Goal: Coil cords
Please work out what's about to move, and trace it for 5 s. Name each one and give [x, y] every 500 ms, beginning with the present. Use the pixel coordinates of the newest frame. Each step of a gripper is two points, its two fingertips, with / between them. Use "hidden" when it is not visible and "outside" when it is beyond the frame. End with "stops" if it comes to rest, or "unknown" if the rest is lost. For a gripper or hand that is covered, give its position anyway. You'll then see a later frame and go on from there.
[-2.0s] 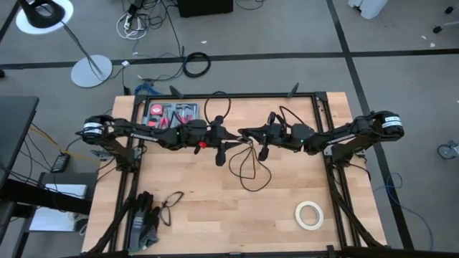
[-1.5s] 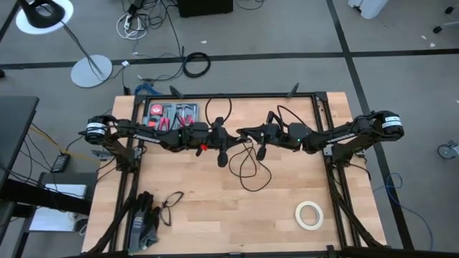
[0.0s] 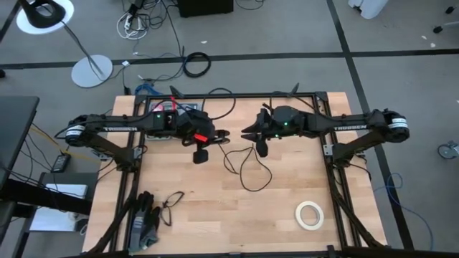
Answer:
robot's left gripper: [217, 143]/[217, 143] [223, 153]/[223, 153] [227, 153]/[227, 153] [227, 152]/[227, 152] [222, 147]/[222, 149] [223, 152]/[223, 155] [231, 154]/[232, 157] [233, 151]/[233, 154] [236, 149]/[237, 152] [236, 147]/[236, 147] [234, 145]/[234, 145]
robot's right gripper: [241, 137]/[242, 133] [237, 143]/[237, 139] [232, 145]/[232, 141] [229, 144]/[229, 144] [230, 142]/[230, 142] [236, 141]/[236, 141] [240, 142]/[240, 142] [240, 140]/[240, 140] [240, 140]/[240, 140] [240, 143]/[240, 140] [248, 140]/[249, 133]

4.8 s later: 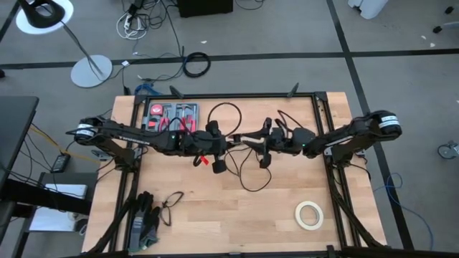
robot's left gripper: [235, 145]/[235, 145] [232, 145]/[232, 145] [237, 135]/[237, 135] [238, 130]/[238, 130] [239, 130]/[239, 130] [239, 137]/[239, 137] [233, 141]/[233, 141] [227, 140]/[227, 140] [229, 146]/[229, 146] [235, 161]/[235, 161] [240, 165]/[240, 165]
robot's right gripper: [243, 142]/[244, 136] [249, 152]/[249, 146] [239, 158]/[239, 153] [234, 160]/[233, 155] [231, 154]/[231, 150] [232, 150]/[232, 149] [247, 149]/[247, 149] [257, 149]/[257, 149] [257, 155]/[257, 155] [253, 155]/[253, 155] [246, 151]/[246, 151]

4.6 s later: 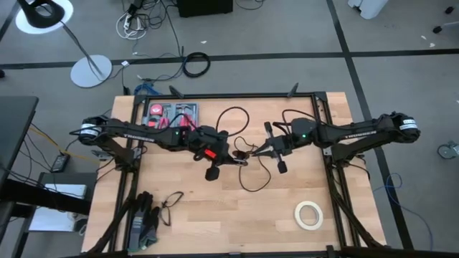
robot's left gripper: [236, 163]/[236, 163] [241, 165]/[241, 165] [243, 170]/[243, 170] [248, 165]/[248, 165] [246, 157]/[246, 157] [245, 154]/[245, 154] [245, 153]/[245, 153] [246, 153]/[246, 153] [243, 155]/[243, 155] [235, 156]/[235, 156] [232, 150]/[232, 150]
robot's right gripper: [252, 154]/[252, 154] [242, 151]/[242, 151] [237, 153]/[237, 152] [238, 157]/[237, 155] [243, 163]/[241, 161] [243, 163]/[242, 161] [245, 164]/[244, 162] [244, 162]/[244, 162] [248, 167]/[248, 167] [254, 160]/[254, 160] [262, 166]/[262, 166]

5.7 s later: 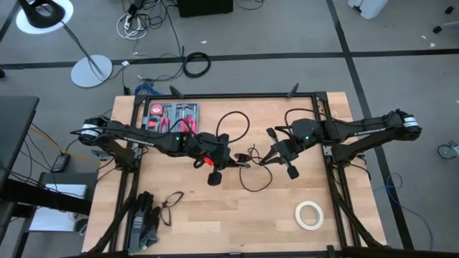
robot's left gripper: [238, 166]/[238, 166] [242, 173]/[242, 173] [247, 175]/[247, 175] [251, 175]/[251, 175] [251, 175]/[251, 175] [251, 182]/[251, 182] [252, 184]/[252, 184] [251, 184]/[251, 184] [251, 184]/[251, 184] [253, 178]/[253, 178] [254, 172]/[254, 172]
robot's right gripper: [260, 165]/[260, 164] [253, 157]/[253, 157] [246, 155]/[245, 155] [242, 155]/[242, 154] [245, 159]/[243, 154] [246, 161]/[244, 156] [250, 167]/[246, 163] [251, 168]/[248, 164] [249, 164]/[248, 163] [250, 171]/[250, 170] [255, 184]/[255, 184]

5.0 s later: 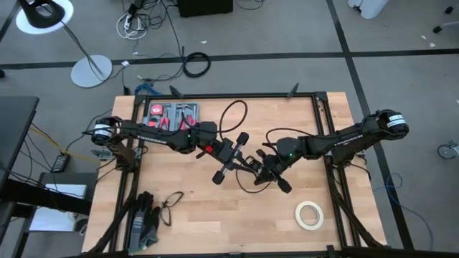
robot's left gripper: [254, 172]/[254, 172] [247, 171]/[247, 171] [243, 172]/[243, 172] [243, 170]/[243, 170] [246, 179]/[246, 179] [250, 182]/[250, 182] [251, 186]/[251, 186] stops
robot's right gripper: [255, 184]/[255, 184] [259, 190]/[259, 190] [267, 182]/[267, 182] [272, 182]/[272, 182] [265, 170]/[265, 170] [253, 167]/[253, 167] [246, 168]/[245, 167] [245, 166]/[243, 164] [246, 165]/[243, 162] [246, 163]/[244, 160] [250, 159]/[248, 155]

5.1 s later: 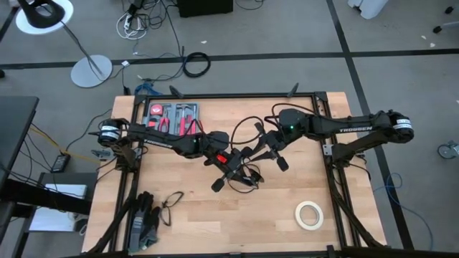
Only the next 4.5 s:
thin black cord: [245, 176] [242, 176] [242, 182] [254, 183] [268, 183] stops
robot's left gripper: [250, 188]/[250, 188] [249, 187]/[249, 187] [249, 184]/[249, 184] [255, 173]/[255, 173] [254, 172]/[254, 172] stops
robot's right gripper: [251, 159]/[249, 155] [254, 156]/[253, 152] [253, 160]/[252, 157] [255, 168]/[254, 164] [253, 160]/[253, 157] [262, 158]/[262, 155] [263, 164]/[262, 160] [263, 167]/[263, 164] [262, 167]/[261, 166] [264, 176]/[264, 176]

